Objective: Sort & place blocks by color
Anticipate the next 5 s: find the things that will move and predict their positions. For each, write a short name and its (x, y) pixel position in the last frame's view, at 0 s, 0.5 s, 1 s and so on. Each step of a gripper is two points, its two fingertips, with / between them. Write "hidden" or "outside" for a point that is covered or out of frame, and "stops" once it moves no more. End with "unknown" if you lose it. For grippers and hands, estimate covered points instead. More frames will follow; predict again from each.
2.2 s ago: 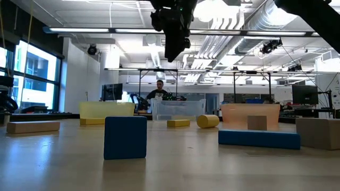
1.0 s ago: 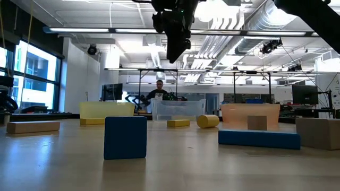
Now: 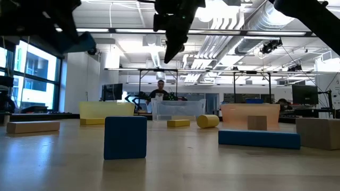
blue arch block: (77, 43) (100, 41) (103, 37) (104, 33) (112, 24) (118, 22) (122, 26) (136, 44) (170, 65) (199, 73) (217, 83)
robot's left gripper: (70, 51)/(77, 45) (94, 49)/(98, 45) (96, 45)/(98, 41) (97, 43)/(96, 38) (108, 35)/(106, 30) (116, 31)/(114, 26) (117, 33)/(114, 28) (118, 35)/(115, 28) (118, 38)/(116, 34) (115, 43)/(117, 40) (113, 47)/(116, 44)
robot's right gripper: (165, 61)/(165, 63) (162, 59)/(161, 61) (148, 50)/(152, 56) (126, 20)/(126, 30) (119, 10)/(121, 23) (119, 11)/(121, 24) (118, 16)/(120, 22) (136, 39)/(139, 43) (173, 63)/(175, 64) (196, 71)/(197, 71) (217, 79)/(218, 78)

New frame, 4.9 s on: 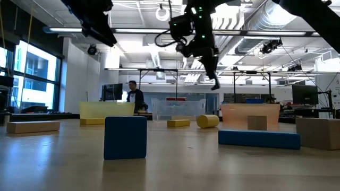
blue arch block: (215, 81) (224, 90) (233, 99) (241, 108) hidden hidden hidden hidden hidden hidden hidden
robot's right gripper: (212, 79)/(213, 78) (225, 88)/(228, 87) (235, 101)/(238, 100) (234, 105)/(239, 104) (232, 94)/(239, 93) (208, 58)/(212, 65) (197, 42)/(196, 50) (194, 63)/(188, 68) (208, 103)/(197, 102) (214, 120)/(203, 118) (214, 125)/(209, 124)

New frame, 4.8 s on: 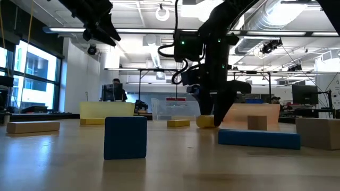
yellow cylinder block: (208, 121) (202, 110) (185, 86) (180, 84) (186, 98) (188, 100) (189, 117) stops
robot's left gripper: (116, 45)/(120, 41) (116, 45)/(120, 41) (115, 46)/(121, 40) (114, 46)/(121, 40) (114, 47)/(121, 39) (119, 42)/(125, 32) (116, 58)/(124, 49) (84, 68)/(94, 62) (54, 73)/(66, 66) (36, 86)/(51, 78) (27, 115)/(43, 112)
robot's right gripper: (215, 126)/(205, 124) (209, 118)/(205, 118) (181, 84)/(180, 84) (173, 78)/(175, 78) (185, 101)/(187, 101) (187, 102)/(188, 102) (187, 101)/(189, 101) (184, 80)/(188, 81) (182, 76)/(186, 78) (178, 73)/(182, 76) (178, 73)/(182, 77)

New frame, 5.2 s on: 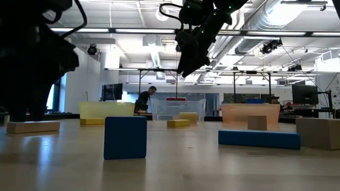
long plain wooden block: (33, 127) (33, 127) (55, 119) (91, 96) (112, 81) (111, 79) (110, 82) (109, 97) (108, 103) stops
robot's left gripper: (21, 122)/(37, 122) (24, 127)/(31, 128) (49, 120)/(53, 120) (96, 90)/(101, 88) (113, 82)/(118, 81) (111, 80)/(115, 79) (107, 82)/(111, 82) (106, 99)/(109, 99) (106, 104)/(111, 105) stops
robot's right gripper: (178, 73)/(182, 77) (178, 74)/(183, 77) (179, 74)/(183, 77) (180, 75)/(184, 77) (179, 74)/(182, 76) (179, 74)/(182, 75) (181, 75)/(187, 79) (205, 85)/(214, 88) (223, 86)/(234, 86) (245, 82)/(254, 79) (270, 84)/(277, 78)

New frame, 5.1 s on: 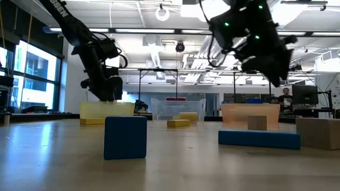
small blue block: hidden hidden hidden hidden hidden hidden hidden (246, 84) (254, 107) hidden hidden
robot's left gripper: (106, 102)/(112, 103) (108, 96)/(113, 96) (108, 95)/(113, 96) (121, 75)/(127, 74) (125, 65)/(131, 65) (125, 65)/(130, 66) (127, 66)/(133, 65) (133, 67)/(139, 65) (133, 70)/(140, 68) (123, 77)/(130, 74) (106, 80)/(114, 77)
robot's right gripper: (280, 87)/(287, 80) (301, 99)/(315, 96) (301, 115)/(319, 115) (300, 121)/(318, 121) (301, 131)/(317, 130) (288, 122)/(295, 122) (249, 92)/(252, 92) (243, 86)/(246, 86) (251, 109)/(254, 109) (254, 113)/(257, 113) (250, 112)/(257, 111)

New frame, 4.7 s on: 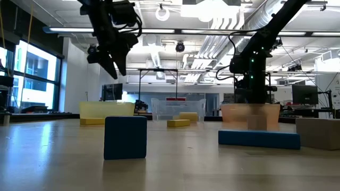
flat yellow block: (93, 121) (93, 121) (93, 121) (93, 121) (93, 121) (94, 121) (108, 107) (132, 83) (152, 63) (156, 59) (161, 54)
robot's left gripper: (116, 79)/(123, 76) (102, 80)/(109, 77) (83, 96)/(92, 95) (84, 110)/(93, 109) (83, 124)/(91, 124) (83, 125)/(87, 126) (114, 105)/(118, 104) (142, 76)/(144, 75) (147, 67)/(148, 67) (149, 65)/(150, 65) (158, 59)/(157, 59)
robot's right gripper: (253, 114)/(258, 113) (245, 106)/(252, 105) (232, 92)/(239, 93) (226, 91)/(234, 91) (226, 91)/(233, 91) (226, 91)/(233, 91) (207, 79)/(214, 85) (191, 68)/(198, 76) (168, 50)/(175, 61) (162, 48)/(169, 59) (159, 46)/(167, 57)

